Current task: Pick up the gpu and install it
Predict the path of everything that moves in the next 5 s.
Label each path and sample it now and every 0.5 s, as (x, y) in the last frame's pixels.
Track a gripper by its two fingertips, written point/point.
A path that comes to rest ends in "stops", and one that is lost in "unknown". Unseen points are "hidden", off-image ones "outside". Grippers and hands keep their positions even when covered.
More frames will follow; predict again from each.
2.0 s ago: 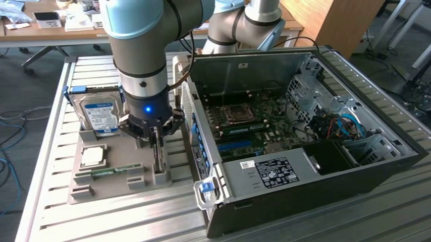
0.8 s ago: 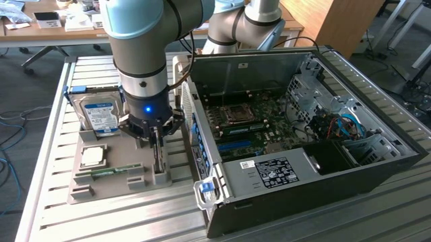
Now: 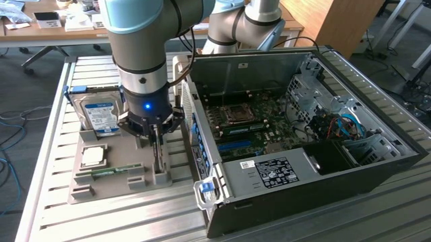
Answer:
graphics card: (158, 147) (158, 146) (158, 146) (158, 145) (157, 143) (157, 141) (156, 139) (156, 135) (155, 129) (154, 123) (152, 117)
gripper: (161, 144)/(154, 145) (161, 143)/(154, 144) (161, 142)/(154, 143) (161, 142)/(154, 143) (161, 142)/(154, 143) (161, 141)/(153, 141) (161, 138)/(153, 139) (160, 133)/(152, 134) (159, 127)/(151, 128) (158, 122)/(150, 123) (158, 116)/(149, 117)

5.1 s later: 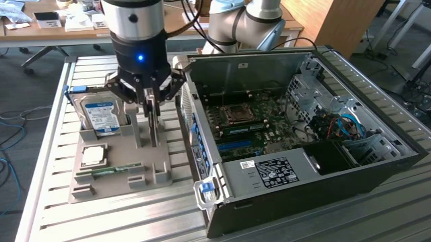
graphics card: (152, 116) (152, 112) (151, 107) (151, 103) (150, 98) (150, 97) (150, 97) (150, 95) (149, 91) (149, 87) (148, 83)
gripper: (157, 115)/(149, 116) (157, 108)/(148, 109) (156, 104)/(147, 105) (156, 100)/(146, 100) (155, 96)/(146, 97) (155, 95)/(145, 96) (155, 95)/(145, 96) (155, 94)/(145, 95) (154, 91)/(145, 92) (154, 87)/(144, 87) (153, 82)/(143, 83)

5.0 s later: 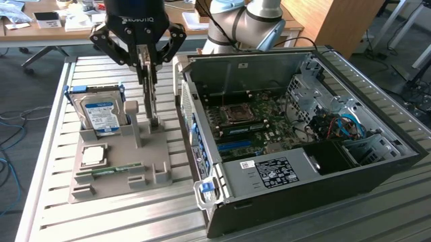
graphics card: (148, 83) (147, 78) (147, 75) (147, 74) (148, 73) (150, 73) (154, 73) (159, 72) (165, 72) (171, 71) (177, 70)
gripper: (153, 82)/(143, 83) (153, 78)/(143, 79) (152, 75)/(142, 75) (152, 74)/(142, 75) (153, 74)/(143, 75) (156, 74)/(145, 75) (159, 73)/(149, 74) (163, 73)/(153, 73) (168, 72)/(158, 72) (174, 71)/(164, 72) (179, 70)/(169, 71)

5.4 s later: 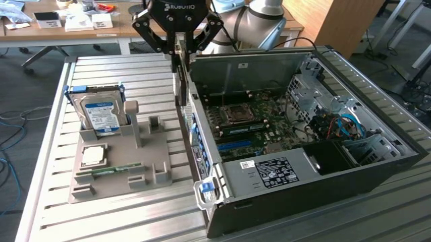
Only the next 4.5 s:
graphics card: (182, 70) (189, 70) (197, 70) (205, 71) (213, 71) (221, 71) (231, 71) (240, 71) (249, 70) (258, 70)
gripper: (184, 70)/(175, 70) (191, 69)/(182, 70) (198, 68)/(189, 69) (206, 68)/(197, 68) (214, 67)/(205, 67) (223, 66)/(214, 66) (232, 65)/(223, 65) (241, 64)/(233, 64) (251, 63)/(243, 63) (260, 62)/(252, 62)

